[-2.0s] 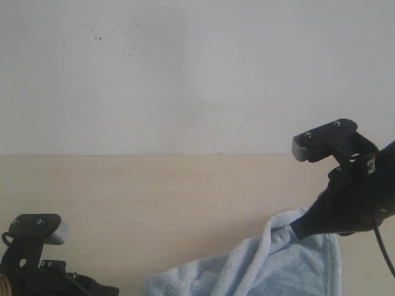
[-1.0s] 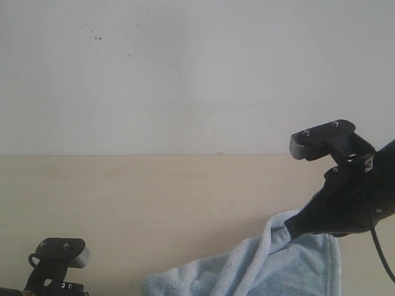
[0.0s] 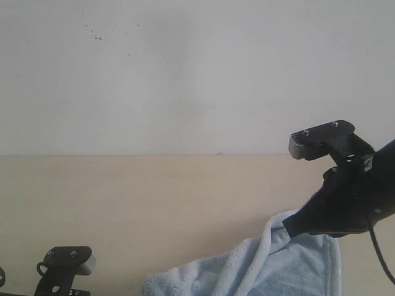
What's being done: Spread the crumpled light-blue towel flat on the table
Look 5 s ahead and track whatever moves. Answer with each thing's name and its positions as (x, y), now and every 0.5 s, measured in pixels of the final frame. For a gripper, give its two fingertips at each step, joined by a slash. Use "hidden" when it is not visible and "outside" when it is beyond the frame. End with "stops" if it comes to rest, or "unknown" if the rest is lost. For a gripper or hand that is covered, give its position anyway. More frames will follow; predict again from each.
robot's right gripper: (308, 226)/(308, 226) (307, 223)/(307, 223) (303, 226)/(303, 226) (300, 229)/(300, 228) (300, 229)/(300, 228) (299, 228)/(300, 228) (297, 232)/(297, 232) (297, 234)/(297, 234) (297, 228)/(297, 228) stops

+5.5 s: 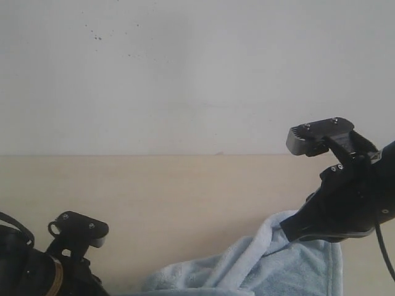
light-blue towel: (264, 270) (234, 269) (231, 269) (231, 269) (232, 268) (151, 247) (137, 244) stops
robot's left gripper: outside (29, 255)/(31, 255) (22, 245)/(55, 251) (47, 276)/(77, 282) (72, 288)/(75, 289) (11, 172)/(15, 172) outside outside outside outside outside
robot's right gripper: (297, 231)/(298, 230) (296, 231)/(296, 231) (294, 230)/(294, 230) (291, 230)/(292, 229) (291, 229)/(291, 229) (305, 219)/(305, 219) (296, 220)/(296, 220) (289, 256)/(289, 256) outside outside outside

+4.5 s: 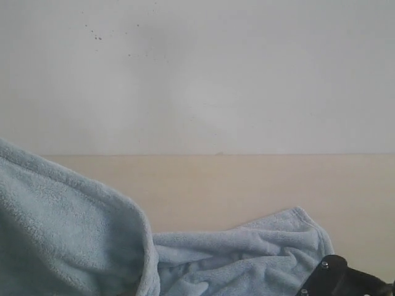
light-blue towel: (137, 244) (137, 244) (137, 244) (137, 244) (153, 252) (179, 267) (185, 274) (194, 269) (207, 265) (210, 264) (207, 258)
robot's left gripper: outside outside outside outside outside outside outside outside outside outside/(2, 204) (4, 193)/(13, 192)
robot's right gripper: outside outside outside outside outside outside outside outside outside (363, 172)/(364, 171) (328, 166)/(334, 165)

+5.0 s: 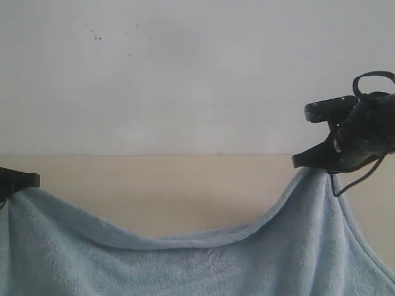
robot's left gripper: (4, 193)/(13, 192) outside/(8, 217) (4, 188)/(19, 182) (18, 192)/(32, 186) (26, 191)/(28, 190) (27, 190)/(29, 189) (48, 205)/(50, 204) (51, 207)/(53, 206) (73, 224)/(75, 223) stops
robot's right gripper: (328, 166)/(334, 165) (343, 177)/(346, 177) (379, 250)/(380, 249) (391, 293)/(391, 293) outside outside (336, 212)/(336, 212) (257, 229)/(257, 229) (243, 239)/(243, 239) (229, 231)/(229, 231) (222, 216)/(222, 216)

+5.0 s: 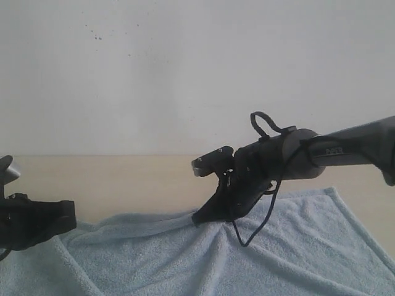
robot's left gripper: (73, 224)/(75, 224) (75, 227)/(77, 226) (93, 236)/(94, 235) (95, 234)/(97, 233) (95, 234)/(97, 233) (96, 236)/(98, 235) (97, 236)/(99, 235) (69, 256)/(71, 256) (67, 258)/(70, 258) (79, 251)/(81, 251) (81, 250)/(83, 250)
robot's right gripper: (222, 216)/(222, 216) (254, 201)/(254, 201) (303, 203)/(303, 203) (313, 195)/(313, 195) (334, 206)/(335, 206) (365, 212)/(365, 212) (370, 189)/(370, 189) (344, 197)/(344, 197) (375, 258)/(375, 258) outside outside

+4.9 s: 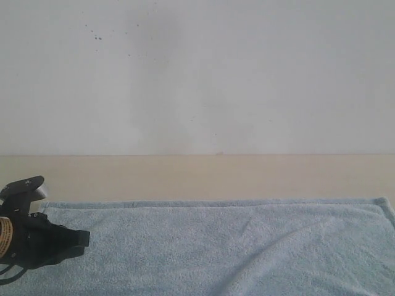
robot's left gripper: (81, 250)/(83, 250) (82, 250)/(84, 249) (82, 249)/(84, 249) (81, 248)/(83, 247) (98, 227)/(99, 227) (84, 149)/(86, 148) (12, 123)/(14, 123) outside outside outside outside
robot's right gripper: outside outside outside outside outside (362, 127)/(363, 127) (302, 131)/(303, 131) (381, 72)/(381, 72) (383, 88)/(383, 87) (383, 88)/(383, 87) outside

